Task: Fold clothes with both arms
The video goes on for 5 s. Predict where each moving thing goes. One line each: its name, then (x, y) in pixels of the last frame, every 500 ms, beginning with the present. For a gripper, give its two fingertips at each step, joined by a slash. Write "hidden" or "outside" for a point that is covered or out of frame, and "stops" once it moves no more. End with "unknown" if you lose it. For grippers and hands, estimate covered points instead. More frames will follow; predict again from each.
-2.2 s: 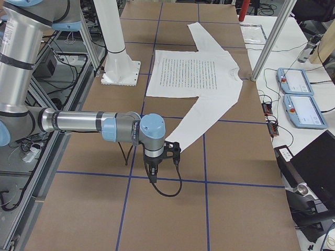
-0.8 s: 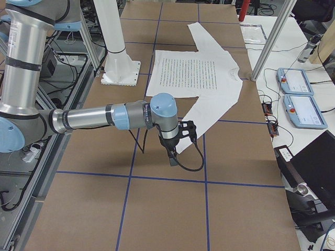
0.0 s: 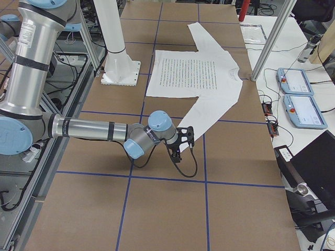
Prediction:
white long-sleeve printed shirt: (199, 81) (199, 81) (199, 81) (199, 81) (199, 81) (199, 80) (199, 80) (199, 78) (199, 76) (198, 73) (197, 72)
robot's right gripper: (180, 142)/(180, 159) (180, 143)/(179, 158) (177, 143)/(177, 156) (178, 145)/(178, 155) (179, 146)/(179, 154) (180, 147)/(180, 150) (181, 142)/(181, 142) (192, 112)/(192, 112) (207, 77)/(207, 77) (220, 55)/(220, 55) (214, 52)/(214, 52)

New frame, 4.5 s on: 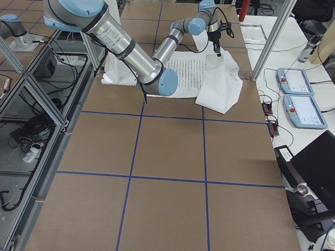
robot's left gripper: outside outside outside outside outside outside (199, 1)/(193, 5) (195, 10)/(189, 15) (192, 17)/(186, 21) (193, 21)/(187, 25) (192, 23)/(187, 27)
robot's right gripper: (220, 56)/(220, 56) (215, 53)/(215, 53) (212, 48)/(212, 48) (212, 44)/(212, 45) (211, 35)/(210, 41) (217, 38)/(215, 46) (221, 58)/(221, 67) (210, 87)/(214, 99) (204, 99)/(207, 112) stops

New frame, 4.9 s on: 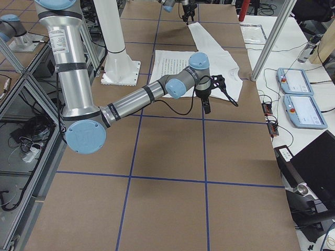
robot's left gripper: (192, 23)/(187, 26) (191, 24)/(186, 28) (190, 26)/(187, 28) (189, 27)/(188, 27) (192, 25)/(192, 25) (202, 23)/(202, 23) (213, 25)/(213, 25) (216, 44)/(216, 44) (205, 64)/(205, 64) (197, 73)/(197, 73) (197, 70)/(195, 72)

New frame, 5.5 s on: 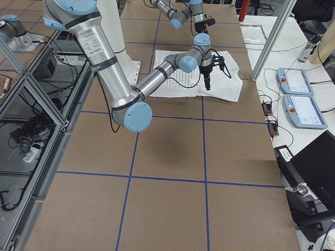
robot's left gripper: (206, 47)/(201, 50) (213, 32)/(207, 35) (213, 30)/(207, 34) (213, 30)/(207, 34) (213, 30)/(207, 34) (213, 31)/(207, 34) (212, 31)/(206, 34) (196, 34)/(191, 36) (175, 37)/(172, 39) (162, 45)/(159, 49) (161, 48)/(159, 52)
robot's right gripper: (208, 80)/(208, 90) (207, 74)/(207, 82) (199, 75)/(199, 81) (195, 78)/(196, 84) (194, 81)/(195, 86) (195, 88)/(198, 92) (193, 89)/(197, 94) (182, 74)/(182, 83) (165, 78)/(163, 88) (158, 79)/(155, 89) (157, 79)/(154, 89)

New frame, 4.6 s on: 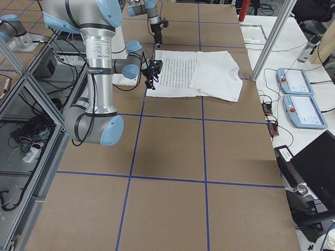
robot's left gripper: (161, 46)/(159, 50) (160, 49)/(159, 53) (160, 51)/(159, 54) (158, 53)/(158, 54) (158, 53)/(158, 54) (158, 52)/(158, 52) stops
robot's right gripper: (157, 79)/(155, 89) (157, 79)/(154, 89) (157, 79)/(154, 89) (157, 79)/(154, 90) (157, 79)/(154, 90) (155, 80)/(152, 90) (152, 86)/(149, 94) (150, 91)/(148, 96) (149, 92)/(148, 96) (149, 93)/(149, 96) (150, 94)/(150, 97)

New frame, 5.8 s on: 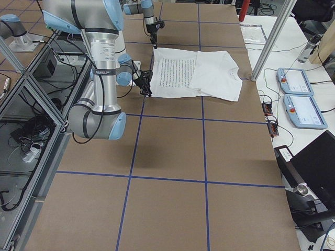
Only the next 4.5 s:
white long-sleeve printed shirt: (195, 74) (195, 74) (195, 74) (195, 74) (194, 73) (191, 72) (190, 71) (196, 74) (199, 76) (201, 77)
robot's left gripper: (156, 50)/(156, 50) (156, 50)/(156, 50) (156, 50)/(156, 50) (156, 50)/(156, 50) (156, 49)/(156, 49) (151, 38)/(151, 38) (158, 24)/(158, 24) (181, 22)/(181, 22) (199, 26)/(199, 26) (214, 41)/(214, 42)
robot's right gripper: (152, 94)/(151, 97) (152, 94)/(151, 98) (151, 93)/(149, 99) (151, 94)/(150, 97) (151, 92)/(151, 92) (147, 75)/(146, 76) (154, 63)/(153, 64) (178, 60)/(178, 60) (207, 65)/(207, 65) (222, 75)/(222, 76)

